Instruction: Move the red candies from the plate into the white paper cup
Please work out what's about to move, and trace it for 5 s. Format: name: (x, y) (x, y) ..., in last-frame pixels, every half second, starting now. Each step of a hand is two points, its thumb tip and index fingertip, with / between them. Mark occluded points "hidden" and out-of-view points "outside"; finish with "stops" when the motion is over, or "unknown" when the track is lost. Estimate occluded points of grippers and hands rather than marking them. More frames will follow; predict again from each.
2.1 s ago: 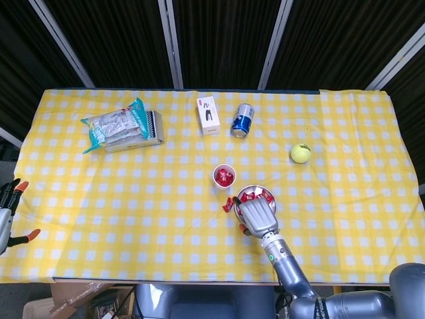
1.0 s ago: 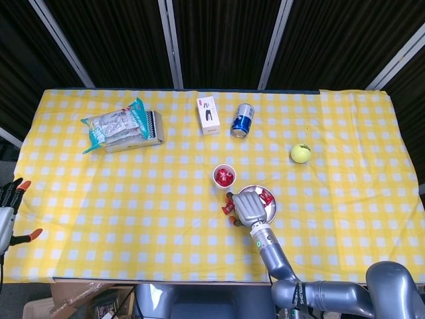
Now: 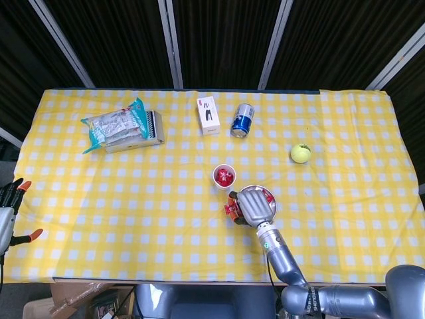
red wrapped candy: (231, 208) (236, 180) (230, 175) (227, 178) stops
red wrapped candy: hidden (255, 212) (255, 212) (255, 212) (255, 212) (255, 212) (255, 212) (255, 212) (255, 212) (256, 212) (254, 201)
right robot hand: (232, 212)/(230, 204) (237, 185)/(236, 175) (229, 179)/(228, 171) (228, 187)/(226, 171) (231, 187)/(228, 167) (256, 204)/(254, 182) (257, 217)/(254, 194) (256, 217)/(254, 200) (256, 219)/(256, 203) (257, 216)/(257, 208) (254, 206)/(254, 196)

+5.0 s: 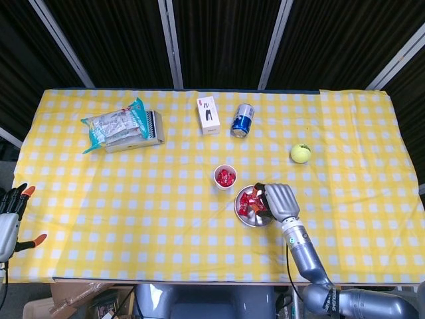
red wrapped candy: (254, 201) (244, 183) (231, 179) (226, 177) stops
red wrapped candy: (249, 197) (249, 197) (249, 197) (249, 197) (249, 197) (249, 197) (249, 197) (249, 197) (248, 206) (249, 203) (247, 191)
right robot hand: (254, 206)/(254, 196) (244, 187)/(244, 177) (230, 184)/(230, 174) (228, 183)/(228, 173) (238, 191)/(235, 173) (251, 209)/(248, 185) (252, 220)/(249, 197) (251, 218)/(248, 195) (250, 216)/(249, 204) (250, 210)/(251, 200) (248, 197)/(249, 188)

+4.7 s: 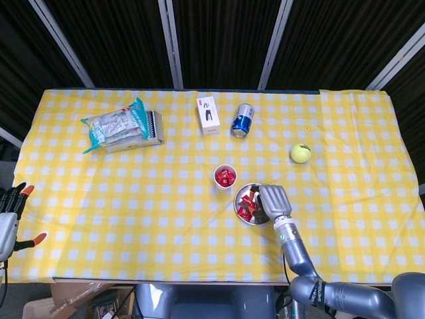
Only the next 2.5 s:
red wrapped candy: (249, 202) (246, 184) (233, 181) (229, 181) (227, 180) (226, 182)
right robot hand: (250, 208)/(251, 199) (247, 190)/(248, 181) (234, 186)/(235, 177) (231, 186)/(232, 177) (233, 185)/(231, 171) (237, 189)/(234, 168)

